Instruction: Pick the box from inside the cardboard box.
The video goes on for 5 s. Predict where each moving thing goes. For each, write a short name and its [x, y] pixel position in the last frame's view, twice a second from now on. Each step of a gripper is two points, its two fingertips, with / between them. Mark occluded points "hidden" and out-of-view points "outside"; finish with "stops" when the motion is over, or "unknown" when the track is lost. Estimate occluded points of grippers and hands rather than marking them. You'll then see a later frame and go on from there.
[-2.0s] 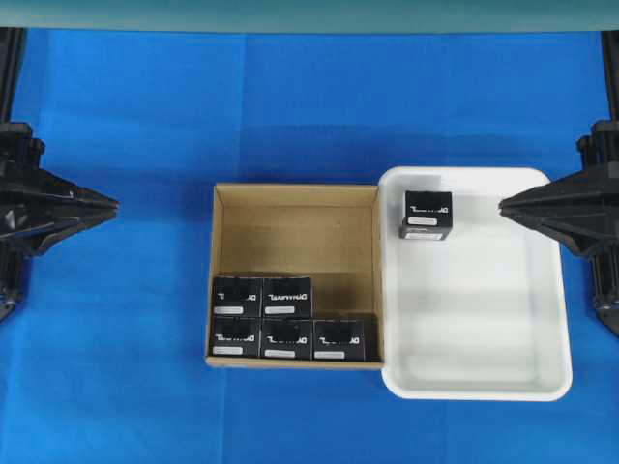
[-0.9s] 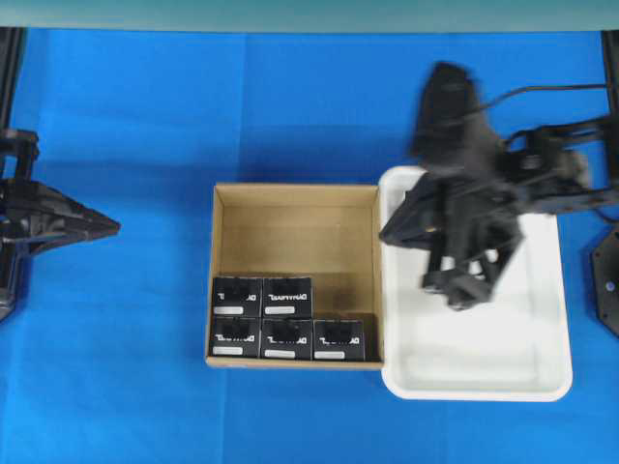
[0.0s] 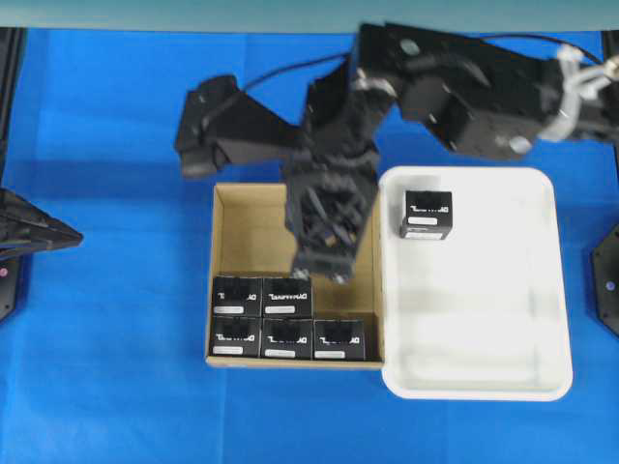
small black box with white label: [287, 297] [287, 297] [287, 297] [287, 297] [287, 297] [287, 297] [287, 297] [288, 290] [289, 271] [291, 254] [292, 247]
robot's right gripper: [305, 243]/[305, 241] [281, 240]/[281, 233] [281, 273]/[280, 206] [274, 287]/[278, 223] [278, 302]/[283, 242] [274, 316]/[278, 257] [278, 317]/[282, 259] [281, 301]/[288, 244] [282, 277]/[290, 222] [285, 261]/[292, 207] [287, 255]/[293, 200]

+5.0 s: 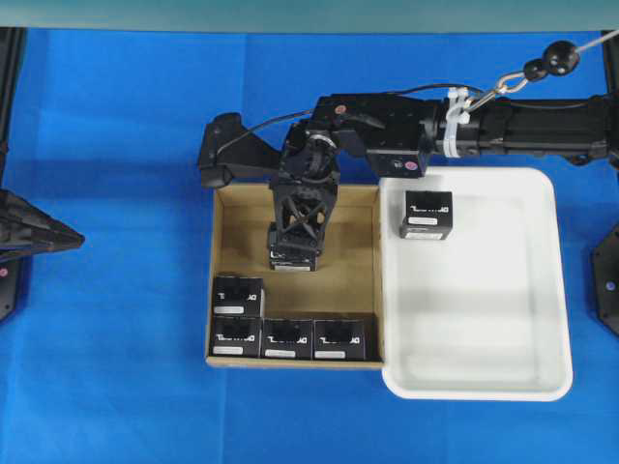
robot's right gripper: [287, 255]/[293, 200] [273, 243]/[280, 185] [286, 211]/[287, 140] [286, 182]/[288, 105] [291, 217]/[296, 150] [292, 258]/[294, 195] [289, 269]/[289, 208] [288, 270]/[288, 211] [289, 277]/[290, 219] [281, 267]/[282, 223] [285, 268]/[285, 232]

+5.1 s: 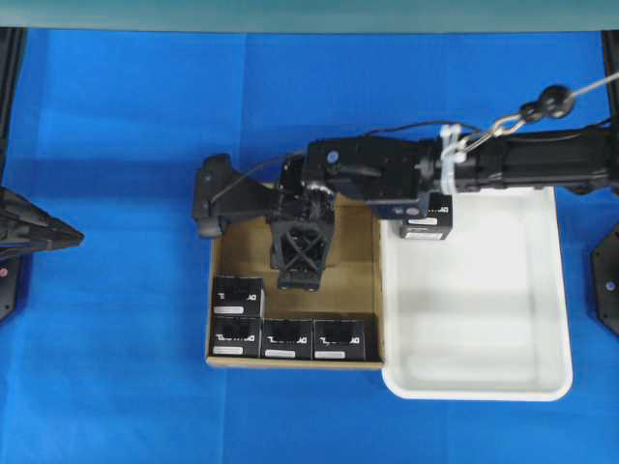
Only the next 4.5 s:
small black box with white label: [295, 246] [321, 181] [379, 134] [445, 133] [501, 175] [502, 206] [489, 213] [480, 214] stops
robot's right gripper: [286, 265]/[286, 228] [299, 192]/[300, 148] [372, 149]/[373, 100] [456, 151]/[457, 104] [498, 197]/[498, 155] [498, 228]/[495, 190] [479, 234]/[476, 197] [470, 235]/[468, 199] [471, 244]/[468, 194] [473, 238]/[471, 179]

